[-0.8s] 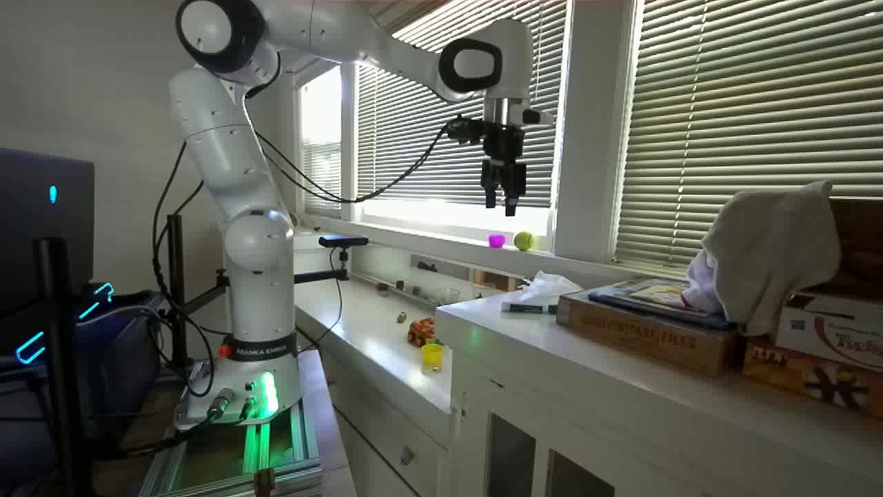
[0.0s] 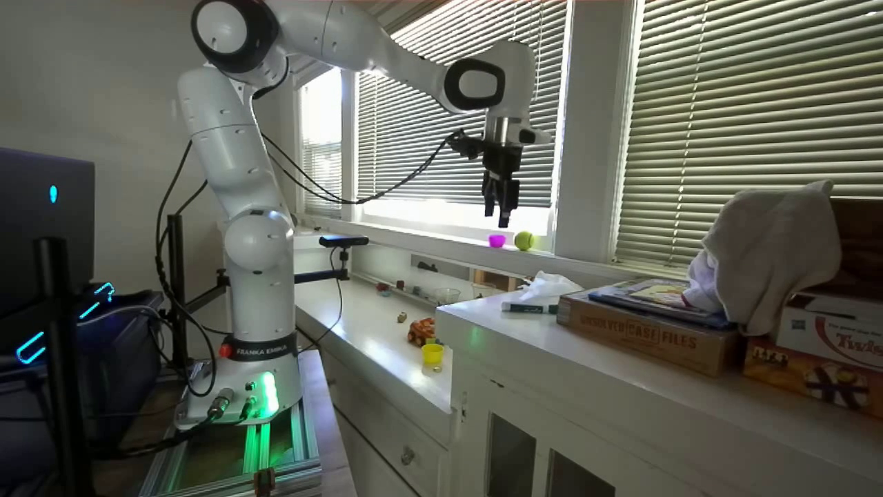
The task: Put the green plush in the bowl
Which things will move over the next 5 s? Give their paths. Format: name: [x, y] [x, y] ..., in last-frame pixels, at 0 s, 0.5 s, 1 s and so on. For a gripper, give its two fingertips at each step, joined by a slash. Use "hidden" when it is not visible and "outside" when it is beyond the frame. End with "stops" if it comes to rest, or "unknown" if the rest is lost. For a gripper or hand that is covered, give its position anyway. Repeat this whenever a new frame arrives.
gripper: [503, 227]/[490, 217] [492, 259]/[489, 249] [482, 292]/[488, 280] [484, 313]/[490, 300] [484, 318]/[490, 304] [483, 330]/[489, 317] [487, 335]/[492, 322] [489, 339]/[491, 324] [490, 346]/[491, 332] stops

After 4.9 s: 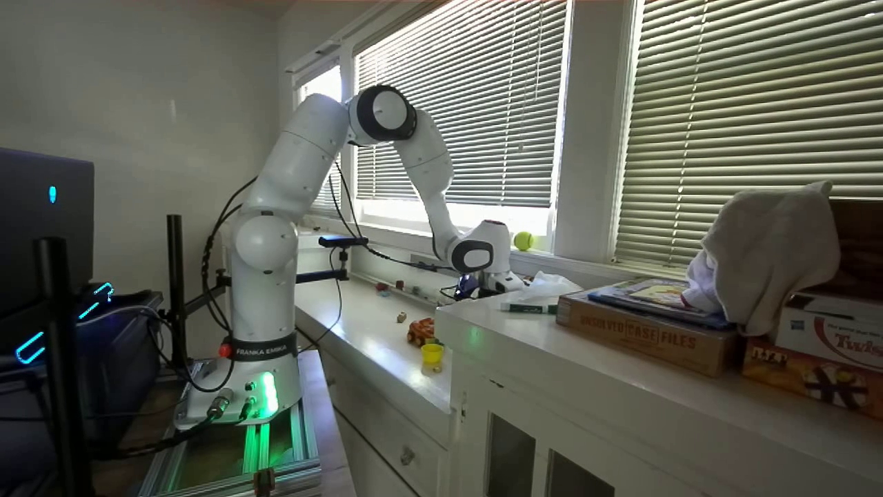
small green plush: hidden hidden [483, 276] [478, 245] [487, 230] [494, 226] [496, 229] [497, 233] [497, 233] stops
gripper: [493, 344]/[493, 340] [489, 314]/[489, 311] [483, 275]/[484, 272] [477, 247]/[476, 244] [490, 229]/[487, 227] [496, 226]/[493, 224] [499, 231]/[495, 228] [497, 232]/[493, 230] [498, 233]/[494, 231] [503, 231]/[491, 226] [496, 229]/[481, 222]

